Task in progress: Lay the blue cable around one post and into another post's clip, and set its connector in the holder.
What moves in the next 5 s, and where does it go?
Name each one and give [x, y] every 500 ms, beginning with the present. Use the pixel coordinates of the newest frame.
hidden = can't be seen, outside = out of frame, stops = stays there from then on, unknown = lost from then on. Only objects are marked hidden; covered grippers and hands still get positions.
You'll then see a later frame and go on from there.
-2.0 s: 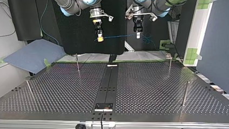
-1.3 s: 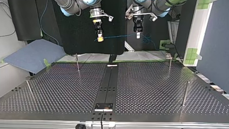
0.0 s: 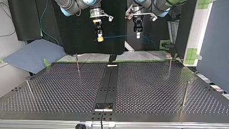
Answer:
blue cable: [135, 36] [135, 36] [135, 36] [135, 36] [135, 35] [135, 35] [136, 35] [137, 38] [138, 46] [142, 50] [148, 55]
robot's left gripper: [138, 38] [138, 38] [138, 37] [138, 36] [138, 36] [138, 36] [140, 35] [143, 41] [149, 49] [159, 54] [171, 63]
robot's right gripper: [101, 39] [101, 39] [101, 39] [102, 36] [102, 36] [102, 36] [105, 36] [103, 42] [103, 51] [102, 56] [109, 59]

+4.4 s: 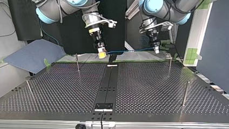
blue cable: [141, 49] [147, 54] [152, 59] [161, 66] [168, 72] [170, 77] [172, 81] [170, 83] [165, 85] [162, 86] [160, 85]
robot's left gripper: [157, 52] [168, 62] [182, 66] [203, 72] [210, 85] [214, 92] [220, 96] [213, 98] [203, 99] [197, 98] [193, 94]
robot's right gripper: [103, 55] [107, 59] [114, 63] [120, 68] [125, 71] [126, 76] [128, 81] [125, 86] [123, 90] [117, 89] [116, 83]

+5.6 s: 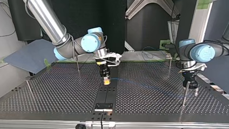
blue cable: [157, 84] [155, 84] [152, 84] [148, 83] [148, 80] [147, 78] [146, 76] [144, 72] [142, 67] [141, 70] [140, 72]
robot's left gripper: [191, 93] [190, 92] [190, 92] [191, 92] [190, 92] [191, 92] [186, 90] stops
robot's right gripper: [107, 80] [99, 78] [88, 76] [75, 72] [77, 61] [76, 50] [72, 44] [66, 39] [62, 37] [57, 39] [52, 40]

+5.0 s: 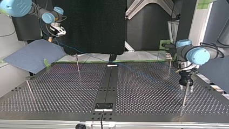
blue cable: [140, 72] [141, 71] [142, 70] [143, 68] [145, 66] [146, 65] [146, 65] [147, 64] [147, 63] stops
robot's left gripper: [187, 90] [186, 89] [186, 87] [180, 84] [181, 80] [183, 78] [180, 77] [178, 73] [180, 73] [184, 73] [186, 73]
robot's right gripper: [52, 40] [54, 43] [57, 45] [62, 46] [64, 46] stops

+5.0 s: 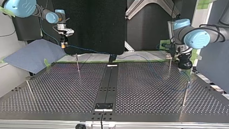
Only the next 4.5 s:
robot's left gripper: [186, 73] [184, 72] [189, 70] [194, 66] [196, 71] [196, 77] [207, 80] [201, 74] [192, 65] [195, 59]

